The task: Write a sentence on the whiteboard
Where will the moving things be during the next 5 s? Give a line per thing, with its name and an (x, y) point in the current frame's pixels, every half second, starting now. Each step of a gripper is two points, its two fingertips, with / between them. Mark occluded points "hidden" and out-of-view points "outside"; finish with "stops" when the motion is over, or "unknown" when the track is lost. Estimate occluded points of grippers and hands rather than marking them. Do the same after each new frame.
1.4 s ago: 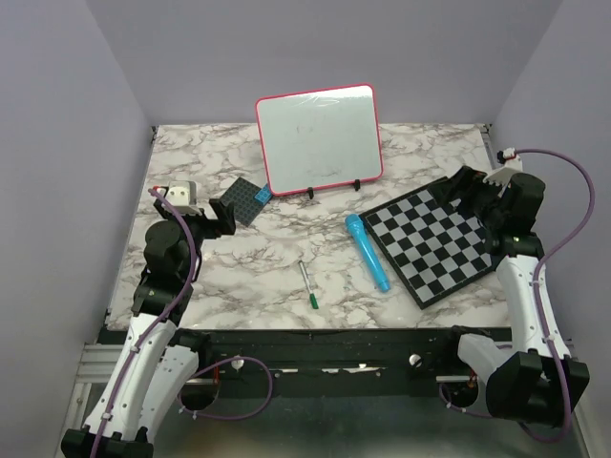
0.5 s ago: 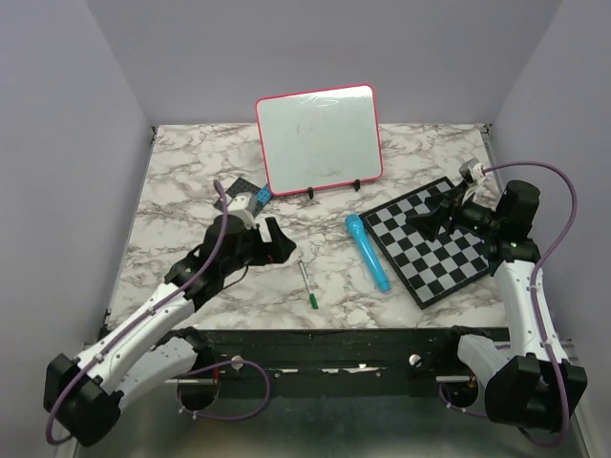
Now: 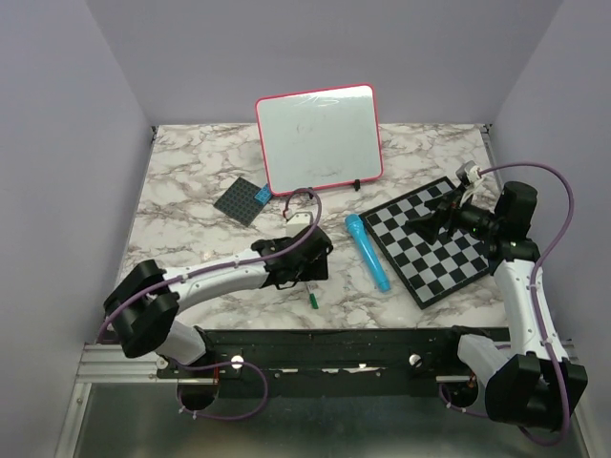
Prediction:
white marker pen: (305, 279) (309, 277) (313, 275) hidden hidden hidden hidden hidden (340, 253) stops
green marker cap: (314, 302) (311, 299) (308, 296) (308, 291) (310, 284) (312, 279) (318, 278) (323, 277) stops
robot's left gripper: (295, 272)/(322, 272) (303, 284)/(314, 284) (311, 279)/(313, 280) (313, 272)/(314, 272) (314, 265)/(315, 265) (327, 260)/(328, 260) (338, 260)/(339, 260) (339, 259)/(340, 260) (319, 246)/(343, 261) (312, 263)/(330, 276) (328, 282)/(331, 284)
robot's right gripper: (408, 220)/(426, 203) (404, 222)/(421, 204) (401, 224)/(418, 206) (383, 231)/(396, 215) (368, 232)/(379, 225) (354, 237)/(364, 237) (343, 242)/(351, 245) (341, 246)/(344, 248) (341, 244)/(342, 245) stops

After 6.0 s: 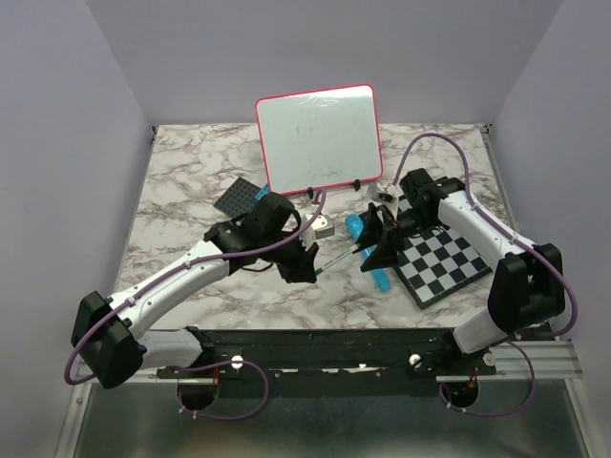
white marker pen: (339, 259) (349, 260) (351, 258) (348, 255) (348, 256) (347, 257) (347, 259) (344, 260) stops
green marker cap: (317, 273) (327, 275) (330, 272) (328, 269) (328, 270) (327, 271) (326, 272) (323, 273) (321, 273) stops
robot's left gripper: (316, 279)/(317, 280) (327, 281)/(328, 282) (332, 277)/(333, 278) (330, 274)/(331, 275) (329, 274)/(330, 275) (328, 275)/(329, 276) (326, 277)/(326, 278) (323, 277)/(324, 278) (320, 279)/(320, 280) stops
robot's right gripper: (361, 268)/(352, 251) (361, 274)/(350, 257) (353, 270)/(344, 254) (345, 267)/(339, 255) (343, 265)/(339, 257) (341, 264)/(339, 259) (338, 263)/(337, 261) (339, 268)/(336, 262) (337, 271)/(334, 266) stops

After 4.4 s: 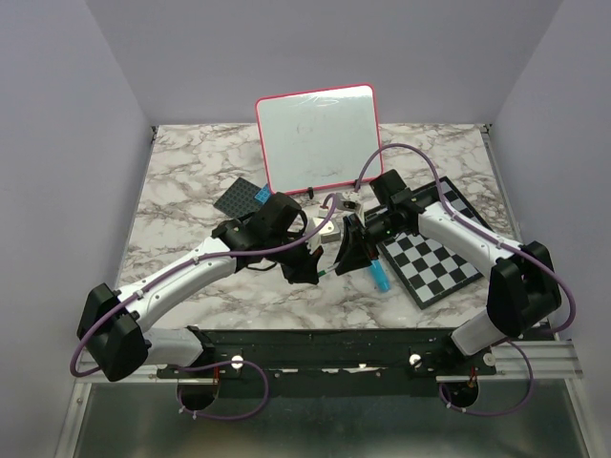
white marker pen: (342, 262) (342, 262) (340, 258) (356, 242) (364, 228) (366, 220) (369, 219) (371, 218) (374, 218) stops
green marker cap: (320, 274) (319, 275) (307, 274) (291, 262) hidden hidden hidden (314, 268) stops
robot's left gripper: (318, 279)/(319, 281) (318, 280)/(318, 281) (317, 278)/(317, 279) (287, 269)/(287, 271) (306, 268)/(307, 269) (315, 271)/(317, 271) (310, 266)/(324, 271) (255, 212)/(282, 212) (244, 162)/(261, 158) (251, 155)/(265, 154) (251, 148)/(264, 146)
robot's right gripper: (336, 272)/(334, 267) (336, 273)/(334, 268) (336, 267)/(336, 266) (358, 244)/(358, 243) (369, 223)/(370, 222) (371, 221)/(372, 220) (372, 220)/(373, 219) (375, 219)/(376, 218) (377, 219)/(378, 218) stops

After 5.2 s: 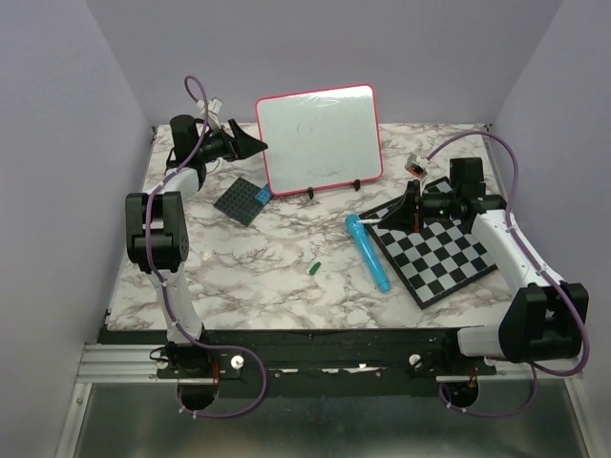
red-framed whiteboard: (321, 139) (321, 139) (321, 139) (322, 138) (319, 128) (317, 111) (316, 108) (290, 158) (286, 179) (282, 193) (279, 197)
robot's left gripper: (253, 146)/(264, 144) (255, 133)/(265, 133) (259, 133)/(267, 133) (277, 137)/(277, 137) (276, 126)/(276, 126) (272, 111)/(272, 111) (263, 110)/(263, 110) (243, 165)/(243, 165) (242, 192)/(242, 192) (241, 199)/(241, 199) (240, 202)/(240, 202)

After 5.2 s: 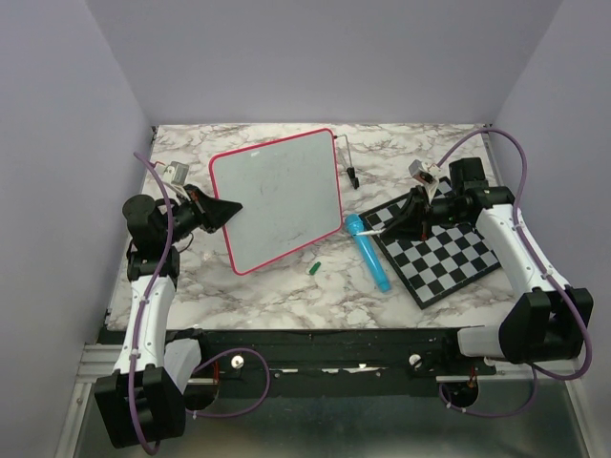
white marker pen: (375, 232) (375, 232) (374, 232) (374, 232) (374, 232) (374, 232) (374, 232) (373, 232) (373, 233) (368, 233) (356, 232)
robot's left gripper: (240, 202)/(240, 202) (241, 204)/(241, 204) (241, 207)/(241, 207) (242, 209)/(242, 209) stops
robot's right gripper: (381, 233)/(381, 232) (381, 233)/(380, 232) (381, 233)/(380, 232) (380, 233)/(380, 232) (380, 233)/(380, 232) (380, 233)/(380, 232) (379, 233)/(379, 232) (379, 234)/(379, 233) (379, 234)/(379, 233) (379, 234)/(379, 233) (367, 234)/(367, 232)

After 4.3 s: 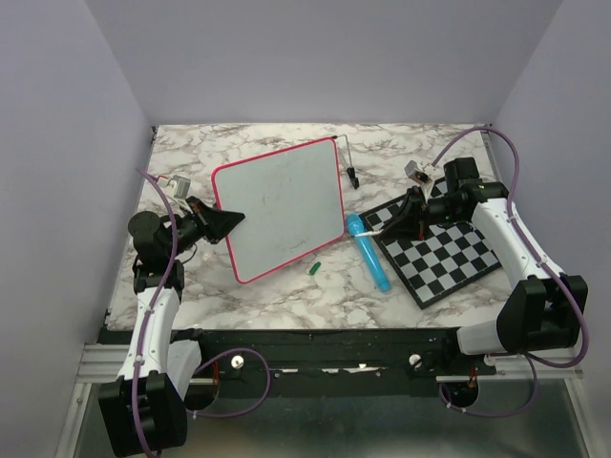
white marker pen: (373, 233) (361, 232) (348, 232) (345, 233) (343, 235) (342, 236) (340, 237) (338, 238) (334, 238) (331, 238) (327, 237)
robot's right gripper: (379, 234)/(379, 233) (377, 233)/(377, 232) (355, 231)/(354, 230) (351, 233)/(350, 232) (348, 236)/(348, 234) (347, 236)/(347, 235) (346, 237)/(345, 236) (343, 238)/(343, 236) (342, 237)/(341, 236) (336, 235)/(336, 234) (332, 239)/(332, 237)

